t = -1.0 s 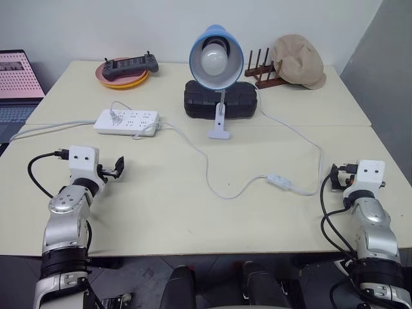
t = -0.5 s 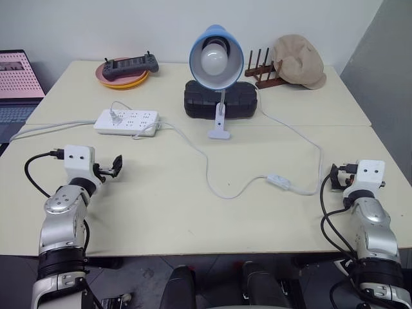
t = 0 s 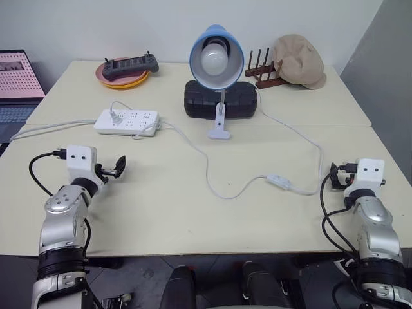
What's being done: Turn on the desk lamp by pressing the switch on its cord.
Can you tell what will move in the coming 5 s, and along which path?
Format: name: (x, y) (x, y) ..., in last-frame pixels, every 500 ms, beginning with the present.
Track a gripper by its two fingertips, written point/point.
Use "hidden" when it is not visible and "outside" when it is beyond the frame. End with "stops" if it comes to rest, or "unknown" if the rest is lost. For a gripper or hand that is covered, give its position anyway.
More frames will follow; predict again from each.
white inline cord switch: (279, 182) (279, 182) (277, 181) (277, 179) (274, 170) (254, 139) (246, 144) (242, 148) (242, 148) (245, 146) (249, 145)
left gripper: (124, 156)/(87, 154) (188, 174)/(178, 149) (207, 184)/(202, 154) (207, 183)/(201, 155) (214, 173)/(206, 152) (240, 147)/(234, 152) (246, 140)/(240, 147) (248, 139)/(241, 146) (244, 140)/(240, 145) (238, 147)/(234, 151) (229, 157)/(224, 162)
right gripper: (333, 164)/(368, 166) (294, 183)/(308, 164) (276, 189)/(286, 171) (273, 189)/(282, 176) (272, 177)/(279, 168) (251, 148)/(259, 138) (241, 153)/(249, 142) (238, 157)/(246, 144) (238, 157)/(246, 144) (241, 156)/(249, 143) (246, 154)/(253, 142)

